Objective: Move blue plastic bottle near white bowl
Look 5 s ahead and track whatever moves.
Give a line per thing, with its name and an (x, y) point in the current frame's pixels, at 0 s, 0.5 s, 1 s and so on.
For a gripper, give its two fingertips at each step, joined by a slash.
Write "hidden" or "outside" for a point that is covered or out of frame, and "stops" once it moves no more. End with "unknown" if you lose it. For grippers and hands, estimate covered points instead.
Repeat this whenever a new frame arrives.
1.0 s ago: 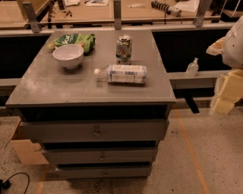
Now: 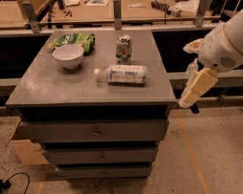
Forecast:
clear plastic bottle with blue and white label: (123, 74) (123, 74) (123, 74) (123, 74) (123, 74) (121, 72) (116, 68) (107, 62) (101, 57) (96, 57) (98, 60)
robot gripper: (183, 105)/(184, 49) (159, 92)/(164, 45) (144, 85)/(150, 45) (133, 82)/(140, 49) (128, 83)/(134, 57) (125, 79)/(130, 60) (121, 70)/(126, 57) (112, 64)/(117, 52) (103, 58)/(110, 48) (98, 59)/(105, 50) (99, 65)/(107, 55)

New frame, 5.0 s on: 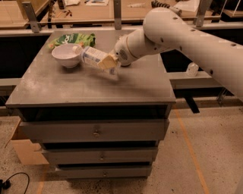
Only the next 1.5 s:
robot gripper: (99, 65)/(107, 55) (97, 78)/(110, 52) (103, 83)/(115, 54) (109, 86)/(120, 57)

